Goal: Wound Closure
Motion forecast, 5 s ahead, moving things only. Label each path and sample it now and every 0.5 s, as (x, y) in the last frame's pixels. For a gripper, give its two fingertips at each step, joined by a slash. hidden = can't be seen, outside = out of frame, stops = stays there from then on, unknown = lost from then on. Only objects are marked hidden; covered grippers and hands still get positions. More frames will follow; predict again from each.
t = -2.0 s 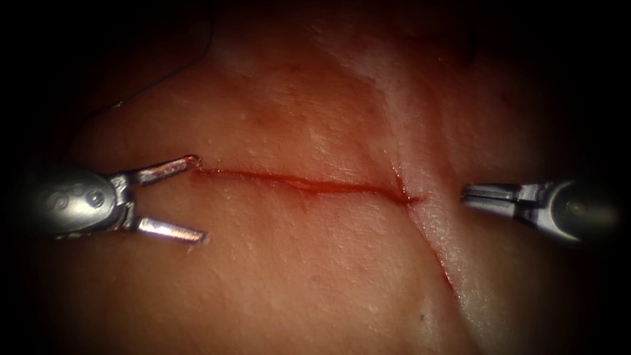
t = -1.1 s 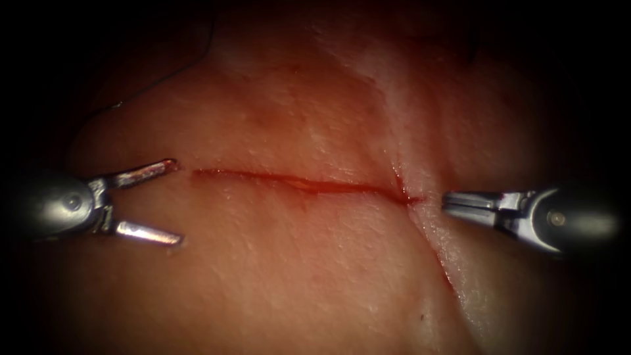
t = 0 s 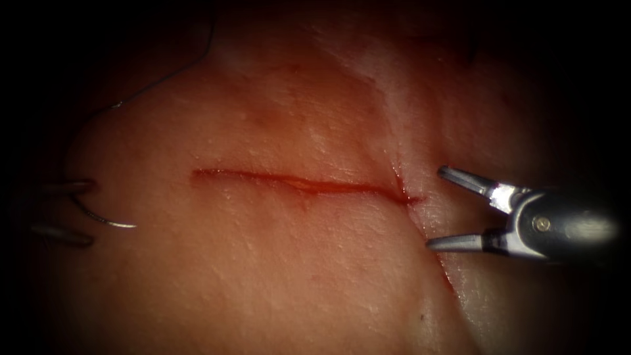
curved suture needle: (87, 171) (87, 177) (83, 191) (128, 184) (186, 201) (245, 217) (281, 227) (318, 197) (346, 183) (338, 183) (322, 184)
teal suture thread: (180, 67) (173, 60) hidden hidden hidden hidden (302, 59) (338, 46) (368, 39) (361, 37) (346, 36)
left gripper: (96, 185)/(93, 241) (110, 198)/(109, 248) (131, 214)/(130, 227) (181, 207)/(179, 222) (242, 233)/(237, 248) (303, 259)/(295, 275) (341, 273)/(332, 291) (335, 218)/(292, 326) (321, 177)/(300, 304) (332, 190)/(314, 302) (350, 215)/(325, 310)
right gripper: (439, 171)/(426, 245) (438, 171)/(425, 245) (437, 170)/(424, 244) (410, 162)/(399, 235) (346, 146)/(341, 216) (282, 130)/(282, 198) (232, 135)/(234, 173) (276, 109)/(274, 128) (315, 93)/(311, 108) (311, 93)/(305, 106) (296, 95)/(290, 107)

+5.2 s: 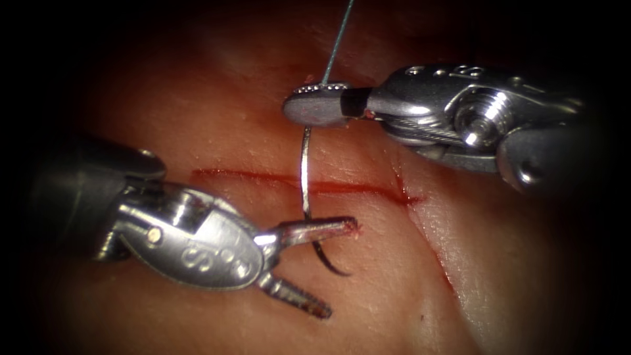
curved suture needle: (315, 184) (290, 183) (264, 181) (254, 184) (266, 193) (269, 198) (269, 200) (284, 203) (317, 202) (315, 173) (278, 108)
teal suture thread: (340, 35) (309, 37) (279, 39) (271, 43) (296, 50) (303, 53) (299, 53) (307, 53) (343, 53) (349, 42) (314, 22)
left gripper: (357, 225)/(329, 314) (335, 228)/(317, 292) (314, 232)/(304, 270) (302, 243)/(297, 268) (306, 268)/(297, 294) (309, 277)/(298, 304) (307, 280)/(297, 307) (293, 249)/(267, 320) (262, 203)/(229, 315) (242, 214)/(235, 274) (245, 218)/(242, 253)
right gripper: (290, 96)/(284, 107) (290, 101)/(282, 126) (291, 107)/(279, 145) (286, 115)/(274, 159) (274, 128)/(265, 164) (244, 141)/(240, 175) (227, 149)/(224, 174) (238, 151)/(236, 164) (275, 142)/(273, 155) (284, 100)/(280, 116) (261, 26)/(255, 45)

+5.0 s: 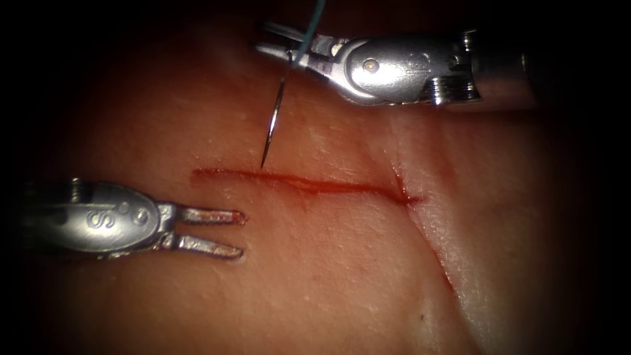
curved suture needle: (278, 108) (259, 85) (251, 93) (241, 111) (235, 127) (230, 139) (227, 149) (231, 145) (241, 128) (243, 125) (244, 121)
teal suture thread: (314, 22) (264, 35) (245, 59) (211, 104) (186, 151) (191, 163) (197, 164) (212, 135) (240, 88) (250, 75) (251, 64)
left gripper: (245, 218)/(242, 253) (243, 221)/(241, 246) (241, 229)/(239, 248) (234, 228)/(232, 246) (228, 226)/(227, 244) (229, 227)/(227, 242) (229, 227)/(227, 241) (228, 228)/(226, 241) (229, 228)/(227, 242) stops
right gripper: (261, 26)/(255, 45) (245, 13)/(238, 33) (232, 27)/(225, 46) (212, 53)/(207, 71) (197, 79)/(194, 97) (190, 94)/(188, 111) (186, 106)/(184, 124) (192, 98)/(189, 117) (208, 73)/(202, 94) (211, 66)/(205, 86) (210, 63)/(204, 82)

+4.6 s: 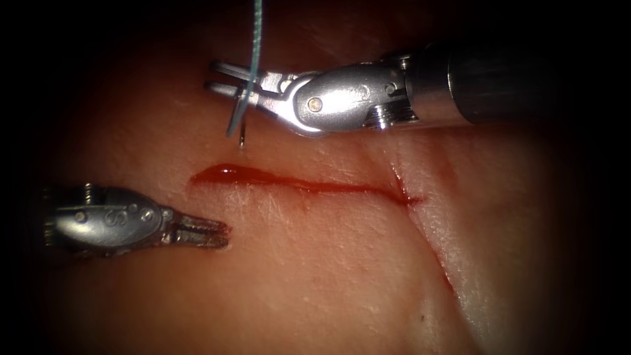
curved suture needle: (244, 124) (244, 120) (240, 117) (236, 113) (236, 111) (237, 111) (237, 110) (237, 108) (237, 105) (236, 102) (235, 98)
teal suture thread: (251, 73) (251, 61) (240, 43) (228, 25) (227, 17) (227, 17) (226, 18) (225, 16) (225, 14) (226, 11) (226, 9)
left gripper: (231, 230)/(229, 243) (233, 233)/(231, 246) (235, 235)/(233, 247) (237, 237)/(235, 249) stops
right gripper: (211, 65)/(205, 85) (210, 62)/(204, 82) (207, 56)/(202, 73) (205, 50)/(200, 65) (203, 47)/(199, 60) (203, 49)/(199, 61) (202, 48)/(199, 60) (202, 43)/(199, 56) (201, 39)/(198, 51) (203, 33)/(199, 45) (202, 31)/(199, 43)

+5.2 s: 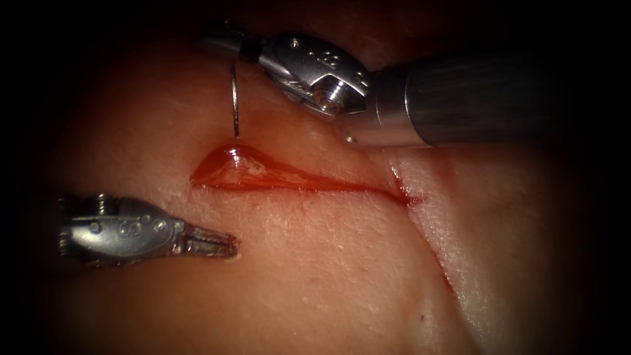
curved suture needle: (235, 97) (234, 98) (234, 103) (236, 135) (240, 161) (241, 173) (243, 161) (244, 160) (244, 162) (243, 171) (245, 196)
teal suture thread: (225, 9) (224, 10) (223, 14) (223, 31) (228, 43) (211, 50) (235, 46) (238, 47) (241, 47) (258, 59) (238, 69)
left gripper: (239, 242)/(237, 253) (239, 243)/(237, 254) (238, 243)/(236, 255) (237, 244)/(235, 255) (233, 244)/(231, 256) (231, 231)/(230, 262) (241, 209)/(241, 265) (256, 202)/(257, 254) (264, 188)/(267, 240) (264, 212)/(265, 231) (279, 248)/(276, 265)
right gripper: (201, 32)/(198, 43) (196, 39)/(194, 50) (195, 49)/(193, 60) (196, 85)/(193, 96) (200, 112)/(197, 123) (217, 114)/(205, 138) (247, 99)/(230, 132) (266, 96)/(254, 128) (279, 103)/(269, 135) (286, 103)/(276, 136) (296, 116)/(288, 151)

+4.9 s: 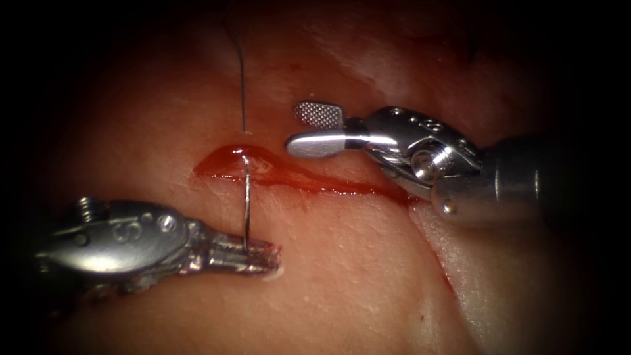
curved suture needle: (246, 197) (241, 190) (225, 65) (250, 128) (289, 154) (288, 155) (288, 156) (282, 156) (298, 160) (296, 171) (296, 163)
teal suture thread: (241, 69) (230, 69) (224, 79) (242, 79) (245, 94) (245, 94) (245, 94) (243, 94) (246, 88) stops
left gripper: (281, 251)/(278, 268) (272, 232)/(270, 253) (238, 55)/(237, 79) (280, 176)/(281, 199) (312, 221)/(311, 243) (312, 223)/(310, 244) (312, 224)/(310, 246) (309, 223)/(307, 245) (290, 174)/(283, 304) (216, 172)/(207, 231) (229, 172)/(223, 200)
right gripper: (294, 110)/(286, 145) (304, 137)/(298, 176) (313, 154)/(309, 190) (324, 153)/(318, 181) (326, 135)/(314, 155) (301, 130)/(290, 147) (280, 128)/(270, 142) (259, 135)/(256, 140) (274, 122)/(271, 131) (271, 120)/(269, 132) (273, 110)/(270, 124)

